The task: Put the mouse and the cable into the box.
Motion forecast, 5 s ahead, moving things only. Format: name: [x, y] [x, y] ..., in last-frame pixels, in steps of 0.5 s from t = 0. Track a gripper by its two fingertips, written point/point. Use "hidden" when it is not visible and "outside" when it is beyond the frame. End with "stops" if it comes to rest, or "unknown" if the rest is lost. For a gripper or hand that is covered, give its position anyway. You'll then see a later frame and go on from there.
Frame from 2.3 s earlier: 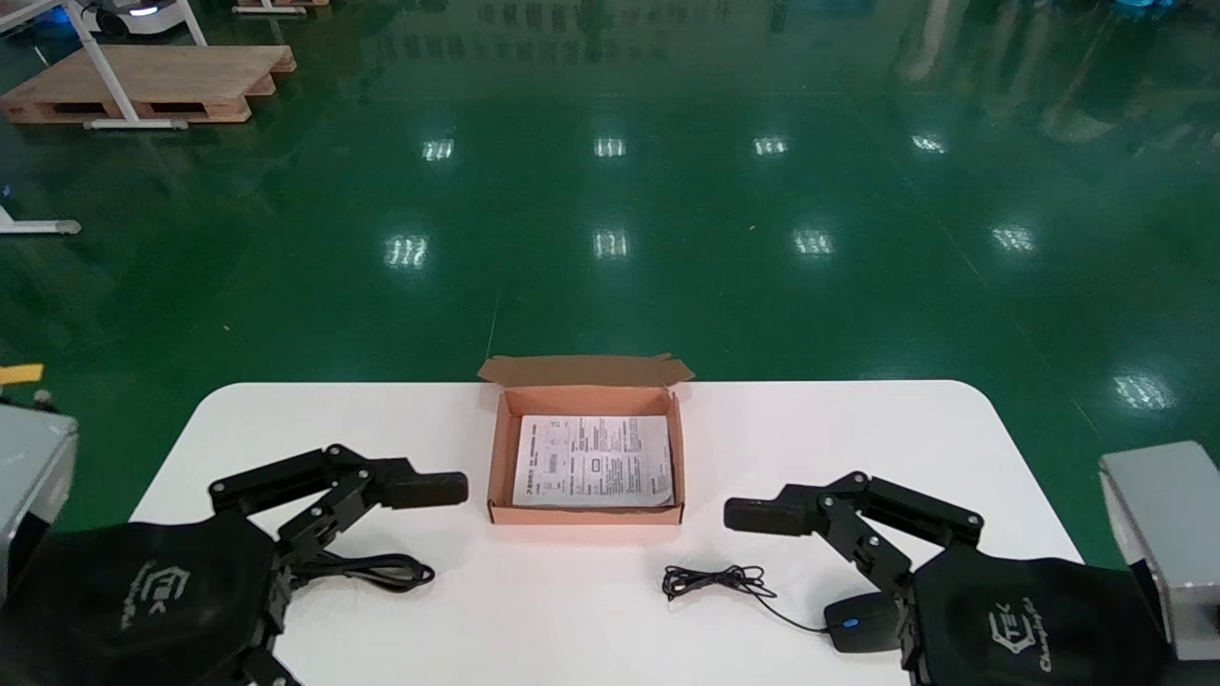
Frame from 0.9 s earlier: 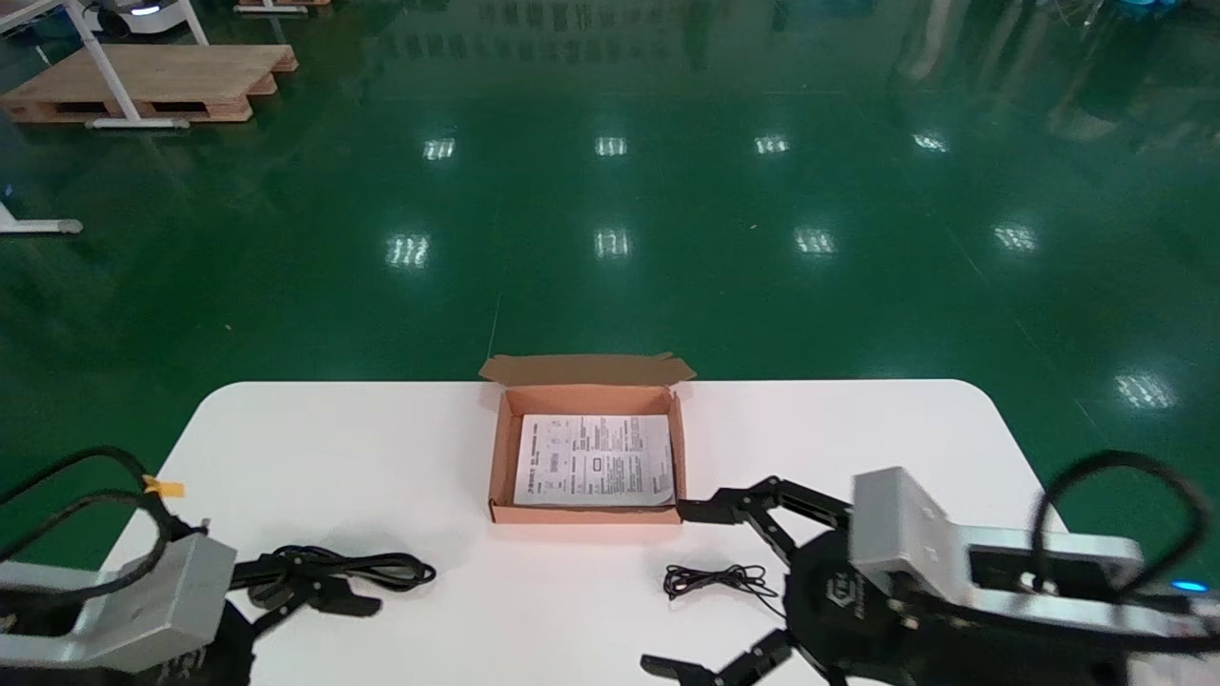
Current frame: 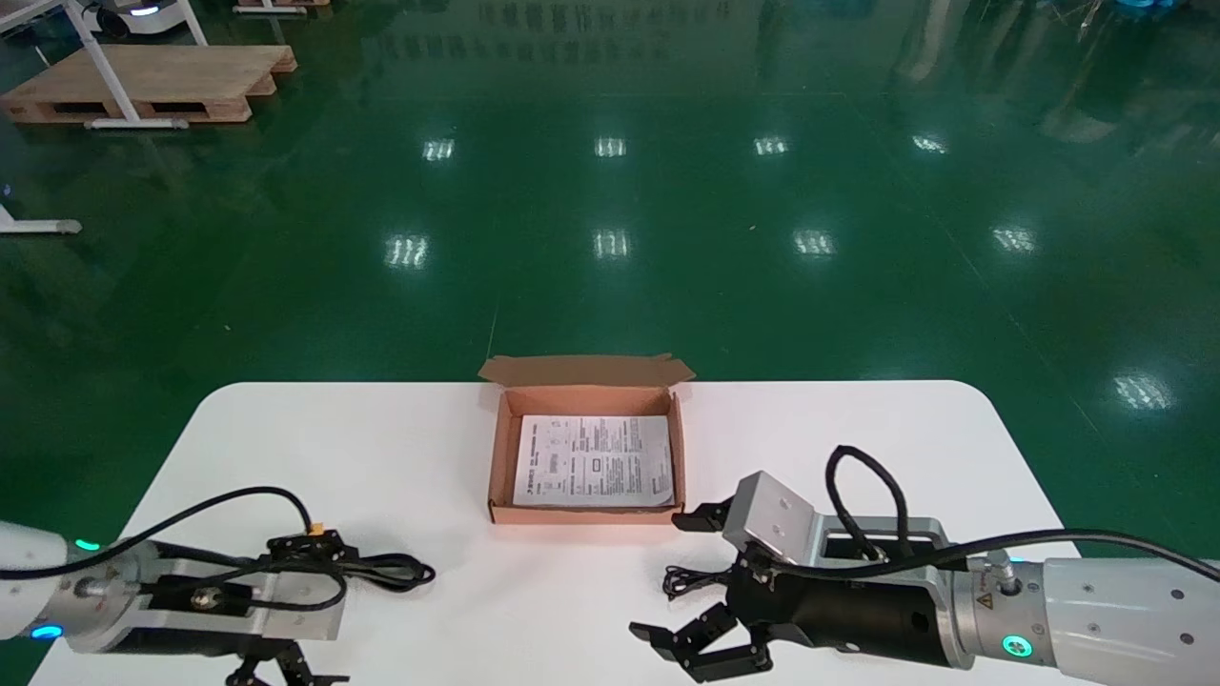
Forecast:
black coiled power cable: [345, 570] [345, 570] [345, 570] [345, 570] [345, 570] [345, 570] [345, 570] [345, 570] [324, 555] [301, 538] [382, 465]
black wired mouse: hidden hidden hidden [873, 621] [873, 621] [873, 621] [873, 621] [873, 621] [878, 627] [884, 634] [893, 557]
left gripper: [372, 568]/[349, 678] [368, 522]/[349, 621] [373, 521]/[350, 615] [374, 522]/[351, 615] [375, 522]/[351, 615] [376, 523]/[351, 613] [368, 538]/[354, 604] [353, 561]/[350, 581] [328, 548]/[326, 562] [301, 530]/[299, 544] [382, 458]/[380, 472]
right gripper: [673, 518]/[631, 627] [680, 542]/[641, 660] [687, 543]/[654, 660] [705, 520]/[679, 618] [720, 525]/[698, 612] [722, 532]/[700, 615] [716, 543]/[698, 602] [718, 566]/[713, 584] [747, 563]/[743, 575] [779, 556]/[775, 567] [816, 443]/[813, 455]

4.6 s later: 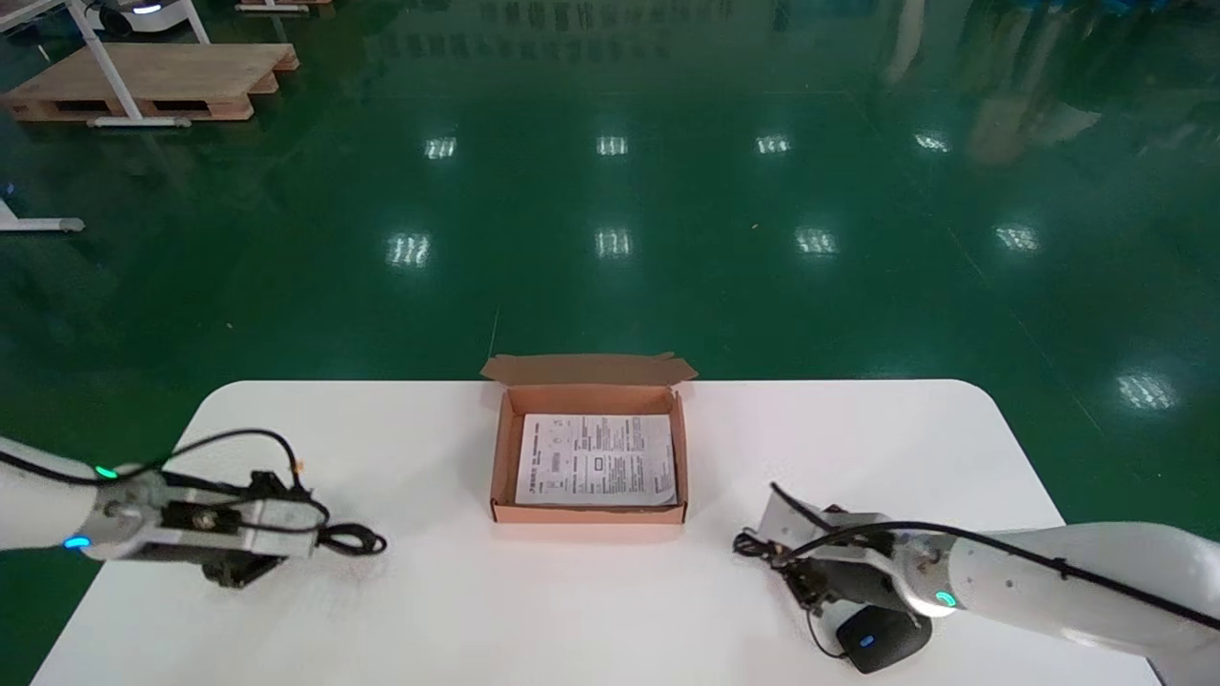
black coiled power cable: [297, 535] [395, 454] [493, 373] [547, 364] [571, 402] [591, 434] [581, 450] [583, 459] [593, 496] [597, 511] [597, 511]
black wired mouse: [884, 635] [894, 545] [904, 455] [884, 395] [845, 356] [833, 366] [831, 353] [905, 412] [880, 401] [797, 370] [683, 390]
left gripper: [297, 528]/[295, 541] [395, 448]/[393, 461] [493, 367]/[491, 381] [547, 358]/[544, 371] [571, 395]/[568, 408] [591, 425]/[587, 440] [606, 406]/[591, 463] [606, 391]/[591, 473] [553, 351]/[541, 434] [433, 289]/[427, 367] [374, 259]/[371, 334]
right gripper: [783, 554]/[780, 566] [822, 426]/[819, 437] [860, 297]/[857, 309] [875, 245]/[873, 257] [875, 245]/[873, 256] [875, 244]/[873, 255] [875, 244]/[873, 255] [875, 244]/[873, 255] [875, 244]/[873, 255] [809, 247]/[807, 259] [679, 300]/[677, 311]

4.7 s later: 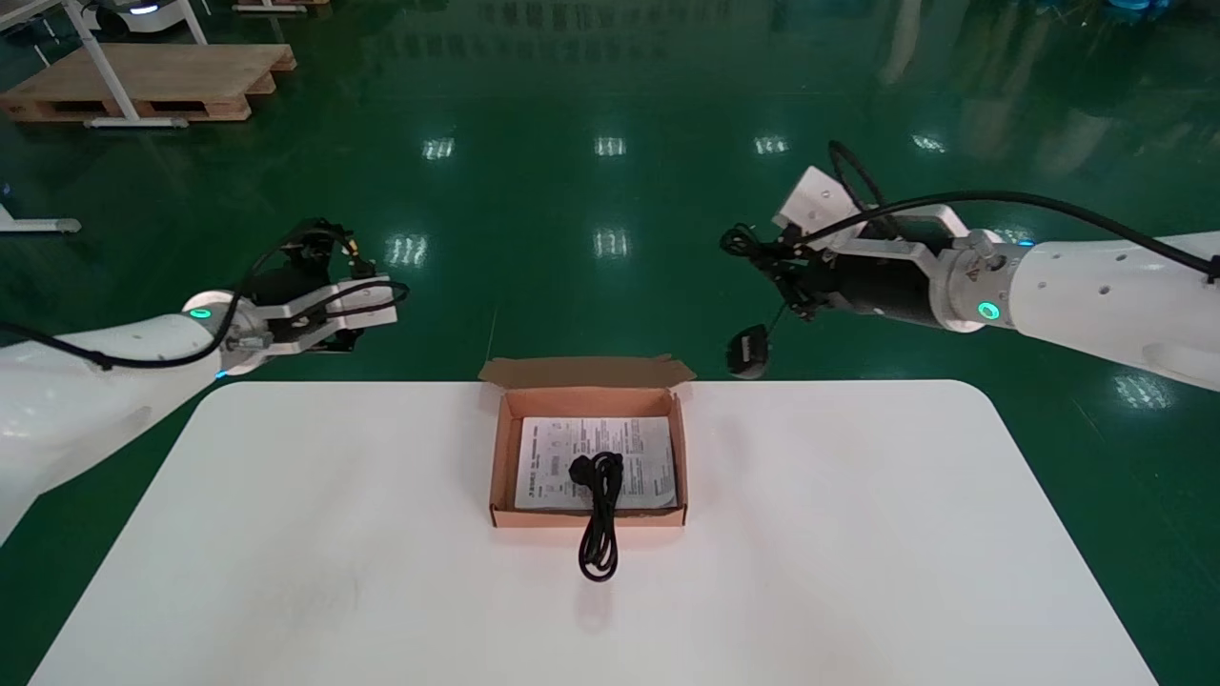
black wired mouse: [749, 353] [638, 414] [569, 456] [560, 466] [552, 476] stops
left gripper: [368, 257]/[364, 332] [379, 261]/[375, 336] [385, 263]/[381, 339] [385, 264]/[381, 339] [385, 264]/[381, 339] [392, 280]/[400, 355] [410, 317]/[446, 396] [445, 353]/[493, 437] [471, 381]/[516, 491] [472, 431]/[465, 575] [466, 486]/[395, 668]
right gripper: [764, 250]/[762, 261] [621, 333]/[620, 344] [548, 391]/[546, 403] [580, 410]/[576, 423] [612, 429]/[607, 443] [640, 437]/[622, 472] [661, 430]/[615, 512] [686, 452]/[655, 572] [721, 509]/[783, 667] [727, 517]/[805, 684] [725, 513]/[801, 684]

